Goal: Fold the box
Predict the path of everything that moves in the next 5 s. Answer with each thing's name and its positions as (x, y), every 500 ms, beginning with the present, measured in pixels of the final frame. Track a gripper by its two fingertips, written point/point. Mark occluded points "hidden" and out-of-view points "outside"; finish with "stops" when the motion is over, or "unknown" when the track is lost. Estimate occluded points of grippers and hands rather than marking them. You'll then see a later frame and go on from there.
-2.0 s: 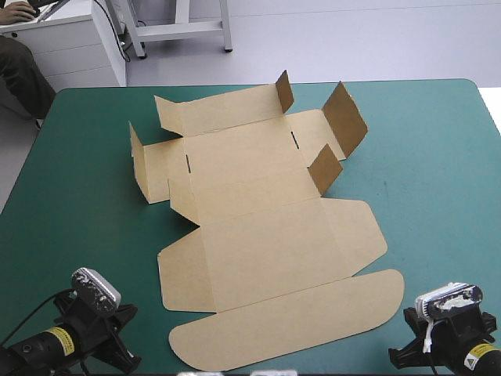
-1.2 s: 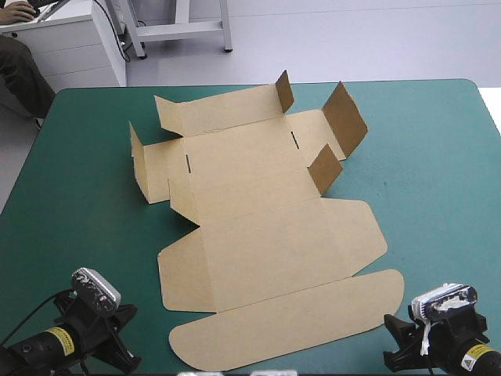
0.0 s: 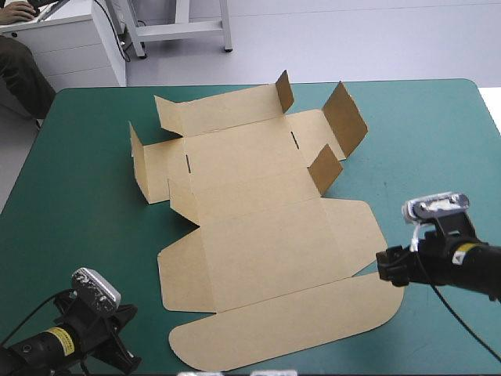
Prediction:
brown cardboard box: (266, 222) (266, 222) (266, 222) (266, 222) (265, 207) (264, 188) (256, 197) (245, 219) (260, 221) (260, 238) (261, 245)
left gripper: (135, 308)/(136, 311) (135, 308)/(136, 311) (135, 308)/(136, 311) (135, 308)/(136, 311) (133, 298)/(135, 302) (130, 287)/(132, 290) (127, 268)/(130, 271) (124, 257)/(127, 261) stops
right gripper: (379, 259)/(406, 251) (337, 171)/(351, 151) (320, 172)/(342, 158) (313, 168)/(333, 158) (311, 152)/(324, 144) (309, 132)/(315, 127) (286, 129)/(289, 124) (257, 146)/(259, 141) (255, 146)/(258, 142) (256, 155)/(263, 142) (274, 146)/(284, 130)

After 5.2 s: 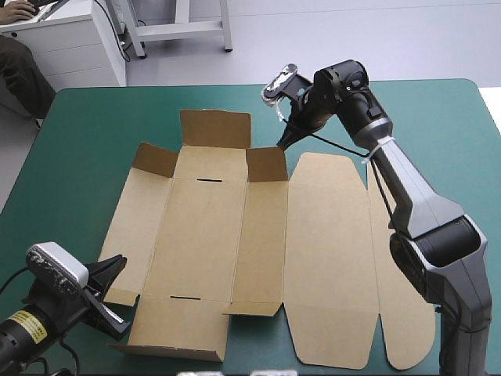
left gripper: (123, 256)/(126, 260) (122, 255)/(125, 259) (121, 255)/(124, 259) (123, 253)/(126, 257) (128, 248)/(131, 251) (153, 212)/(157, 215) (176, 198)/(179, 202) (111, 191)/(110, 205) (63, 181)/(66, 196) (73, 192)/(52, 208) (100, 205)/(71, 222)
right gripper: (287, 137)/(297, 122) (339, 138)/(348, 125) (391, 139)/(399, 128) (414, 228)/(420, 217) (436, 302)/(438, 281) (431, 296)/(433, 289) stops

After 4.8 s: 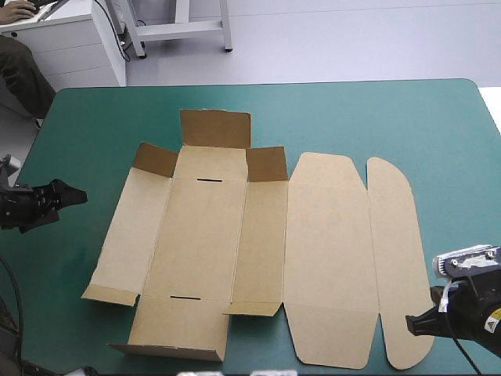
brown cardboard box: (261, 245) (261, 245) (261, 245) (260, 242) (259, 235) (257, 227) (266, 226) (294, 235) (314, 244) (306, 251) (298, 259)
left gripper: (86, 197)/(59, 217) (117, 216)/(86, 228) (133, 228)/(106, 240) (142, 230)/(122, 240) (143, 215)/(129, 223) (145, 200)/(137, 206) (161, 183)/(157, 187) (200, 162)/(197, 167) (232, 148)/(231, 153) (239, 157)/(238, 162) (245, 167)/(244, 172)

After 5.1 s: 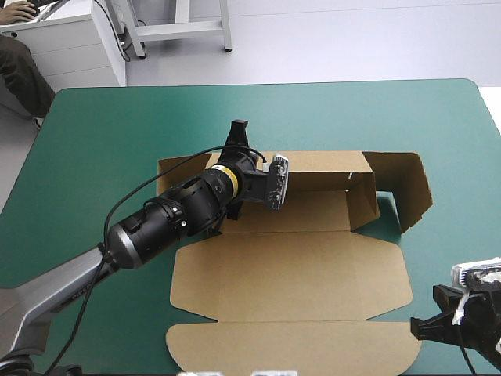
brown cardboard box: (296, 260) (290, 255) (290, 255) (290, 255) (290, 255) (288, 255) (284, 257) (281, 259) stops
left gripper: (247, 169)/(246, 174) (238, 160)/(238, 165) (239, 159)/(239, 164) (239, 158)/(239, 163) (239, 158)/(239, 163) (239, 158)/(239, 163) (239, 159)/(239, 164) (239, 159)/(239, 164) (239, 160)/(239, 164) (240, 159)/(240, 164) (243, 158)/(243, 163)
right gripper: (433, 292)/(435, 287) (429, 293)/(433, 287) (417, 239)/(422, 235) (392, 155)/(400, 132) (364, 120)/(377, 100) (358, 136)/(375, 122) (356, 162)/(368, 152) (355, 188)/(361, 182) (346, 204)/(349, 199) (332, 202)/(339, 196) (326, 196)/(340, 190)

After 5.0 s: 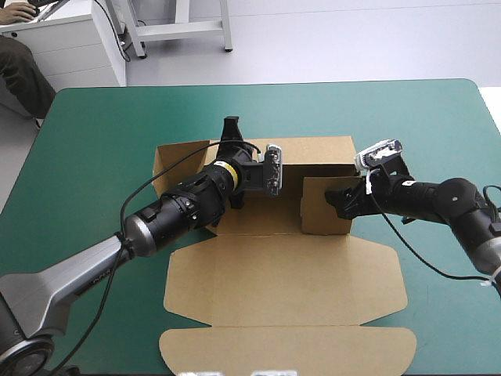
brown cardboard box: (279, 258) (280, 259) (296, 256) (304, 251) (304, 251) (304, 251) (304, 251) (304, 254) (309, 254) (310, 249) (307, 240)
left gripper: (243, 158)/(243, 163) (245, 162)/(245, 168) (253, 168)/(255, 192) (294, 192)/(291, 229) (233, 164)/(239, 189) (160, 141)/(173, 152) (113, 190)/(121, 195) (94, 214)/(99, 215) (93, 210)/(98, 211) (92, 205)/(97, 207) (90, 204)/(96, 205)
right gripper: (326, 197)/(340, 190) (344, 186)/(356, 183) (353, 178)/(358, 175) (364, 172)/(369, 170) (364, 172)/(369, 170) (364, 172)/(369, 170) (364, 172)/(369, 171) (363, 173)/(368, 171) (365, 173)/(370, 170) (360, 164)/(365, 161) (350, 149)/(354, 147)

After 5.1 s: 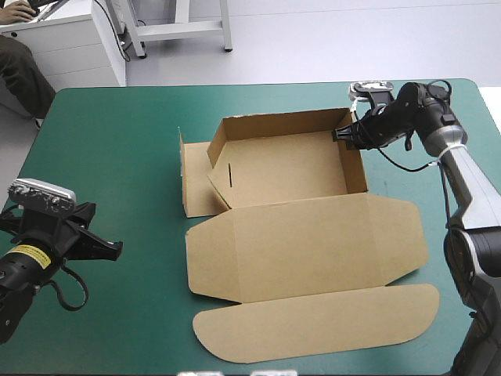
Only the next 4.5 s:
brown cardboard box: (306, 238) (301, 227) (301, 226) (302, 227) (305, 220) (310, 184) (321, 197) (331, 254) (338, 253) (351, 244)
left gripper: (90, 204)/(95, 205) (90, 204)/(95, 205) (90, 204)/(95, 206) (90, 204)/(95, 206) (90, 205)/(95, 206) (89, 205)/(95, 207) (93, 206)/(98, 207) (113, 214)/(120, 218) (158, 222)/(170, 236) (202, 212)/(216, 235)
right gripper: (348, 146)/(352, 144) (343, 129)/(368, 122) (337, 148)/(365, 142) (336, 159)/(358, 156) (354, 147)/(360, 144) (392, 105)/(398, 103) (421, 115)/(427, 113) (429, 173)/(435, 171) (429, 171)/(435, 169) (426, 161)/(433, 159)

